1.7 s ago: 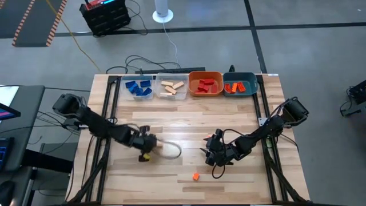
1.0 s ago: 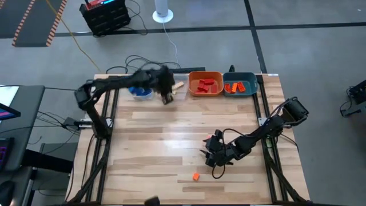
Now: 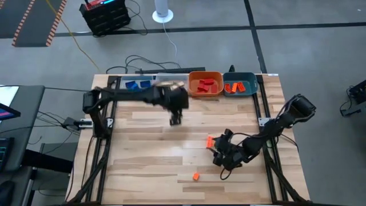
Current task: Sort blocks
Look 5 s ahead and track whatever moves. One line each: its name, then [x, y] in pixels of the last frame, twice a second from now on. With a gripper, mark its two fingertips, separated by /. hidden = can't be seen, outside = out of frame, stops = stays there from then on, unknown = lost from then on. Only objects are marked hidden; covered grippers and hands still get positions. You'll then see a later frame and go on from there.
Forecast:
small orange brick: [196, 177] [196, 177] [196, 177] [196, 176] [196, 166] [196, 150] [198, 139] [198, 142] [199, 145] [199, 147] hidden
robot's left gripper: [181, 108]/[182, 116] [192, 156]/[189, 165] [199, 170]/[195, 179] [200, 172]/[194, 184] [200, 172]/[198, 179] [200, 146]/[198, 152] [201, 139]/[200, 145] [201, 143]/[200, 148] [201, 144]/[200, 149] [202, 143]/[200, 148] [195, 122]/[194, 134]
robot's right gripper: [207, 149]/[211, 139] [219, 146]/[224, 137] [220, 145]/[225, 136] [219, 145]/[224, 136] [221, 142]/[227, 134] [225, 133]/[230, 123] [209, 154]/[209, 145] [200, 150]/[200, 143] [199, 149]/[198, 141] [195, 148]/[195, 142] [202, 142]/[202, 136]

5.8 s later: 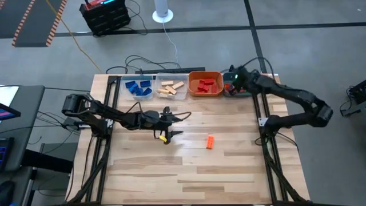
long orange brick: [210, 142] [210, 142] [210, 142] hidden hidden hidden hidden hidden hidden hidden [236, 80]
robot's left gripper: [183, 121]/[183, 131] [182, 118]/[183, 128] [181, 118]/[183, 128] [181, 117]/[182, 127] [179, 117]/[180, 127] [178, 116]/[179, 126] [178, 117]/[179, 127] [177, 115]/[179, 125] [171, 112]/[173, 122] [172, 117]/[173, 127] [164, 118]/[165, 129]
robot's right gripper: [236, 83]/[241, 80] [233, 86]/[240, 82] [217, 120]/[214, 111] [215, 140]/[210, 133] [215, 145]/[207, 139] [214, 146]/[204, 142] [215, 146]/[205, 142] [214, 144]/[209, 142] [224, 111]/[222, 106] [234, 85]/[238, 80] [228, 86]/[235, 80]

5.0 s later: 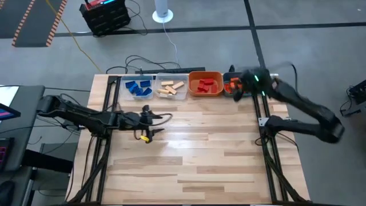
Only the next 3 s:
robot's left gripper: [164, 118]/[165, 129] [149, 116]/[150, 126] [143, 129]/[141, 137] stops
robot's right gripper: [228, 86]/[235, 80] [232, 101]/[236, 93] [231, 118]/[231, 110] [229, 121]/[229, 114] stops

